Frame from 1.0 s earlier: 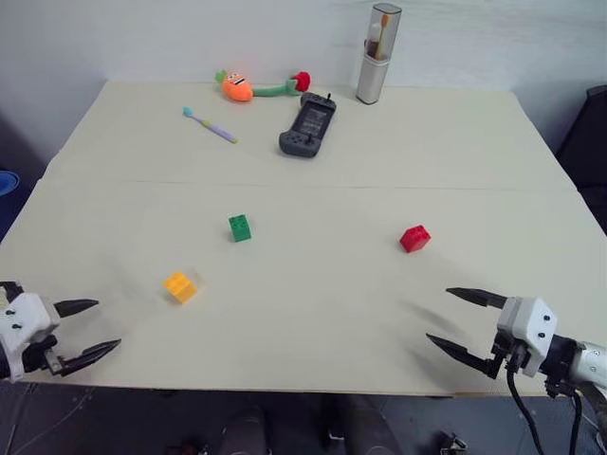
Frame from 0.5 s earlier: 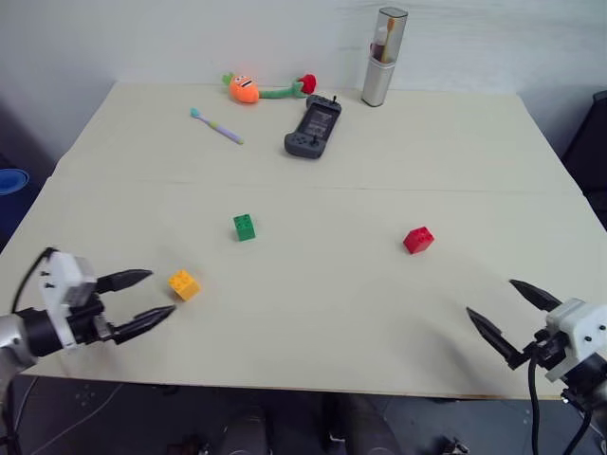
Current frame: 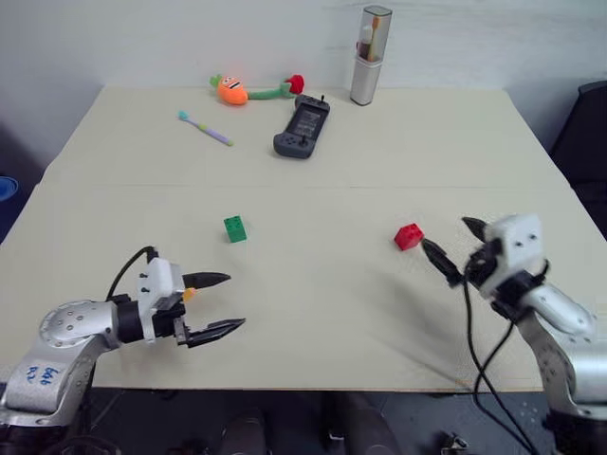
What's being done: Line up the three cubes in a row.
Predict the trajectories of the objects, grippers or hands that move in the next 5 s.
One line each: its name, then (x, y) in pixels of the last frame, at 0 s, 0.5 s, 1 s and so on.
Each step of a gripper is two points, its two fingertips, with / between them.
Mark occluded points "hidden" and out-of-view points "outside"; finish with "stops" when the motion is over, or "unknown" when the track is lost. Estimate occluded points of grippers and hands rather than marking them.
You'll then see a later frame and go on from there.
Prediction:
red cube: (414, 239) (414, 239) (377, 279) (375, 281) stops
green cube: (239, 227) (239, 227) (239, 227) (239, 227) (239, 227) (239, 227) (239, 227) (241, 226) (301, 266) (323, 279) (322, 281)
yellow cube: (179, 286) hidden hidden hidden (179, 286) (179, 286) (179, 286) (179, 286) (195, 284) hidden hidden
left gripper: (231, 277)/(246, 319) (242, 273)/(258, 316) (241, 274)/(257, 318) (145, 297)/(171, 330) (49, 319)/(84, 343) (125, 276)/(153, 299) (237, 203)/(253, 232) (248, 217)/(254, 233) (314, 262)/(311, 281) (332, 271)/(333, 291) (332, 262)/(331, 300)
right gripper: (462, 218)/(422, 239) (417, 232)/(393, 237) (365, 268)/(365, 290) (379, 254)/(373, 288) (394, 239)/(381, 285) (396, 252)/(385, 301) (397, 265)/(387, 316) (402, 264)/(385, 315) (409, 270)/(396, 321) (416, 268)/(401, 318) (417, 264)/(400, 313)

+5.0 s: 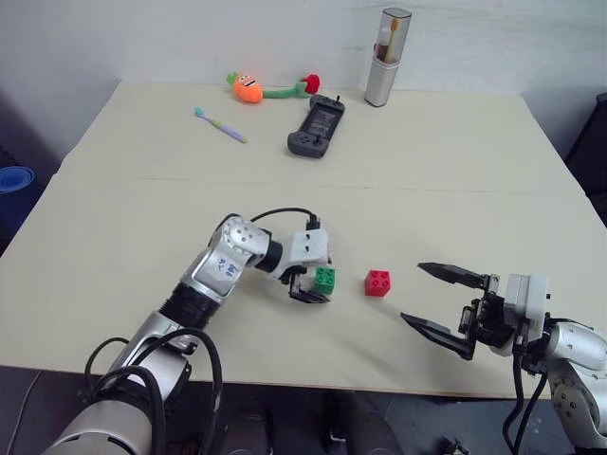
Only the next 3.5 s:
yellow cube: hidden (193, 284) (193, 284) (193, 284) (193, 284) (208, 272) (249, 286) (261, 278)
left gripper: (332, 262)/(331, 300) (297, 225)/(297, 265) (121, 247)/(140, 282) (149, 268)/(182, 287) (172, 282)/(212, 288) (197, 271)/(221, 274) (251, 276)/(251, 299) (264, 268)/(263, 290)
right gripper: (417, 264)/(400, 313) (412, 267)/(396, 316) (387, 260)/(378, 314) (378, 264)/(372, 320) (373, 265)/(368, 322) (375, 268)/(368, 323) (387, 269)/(380, 323) (392, 272)/(383, 326)

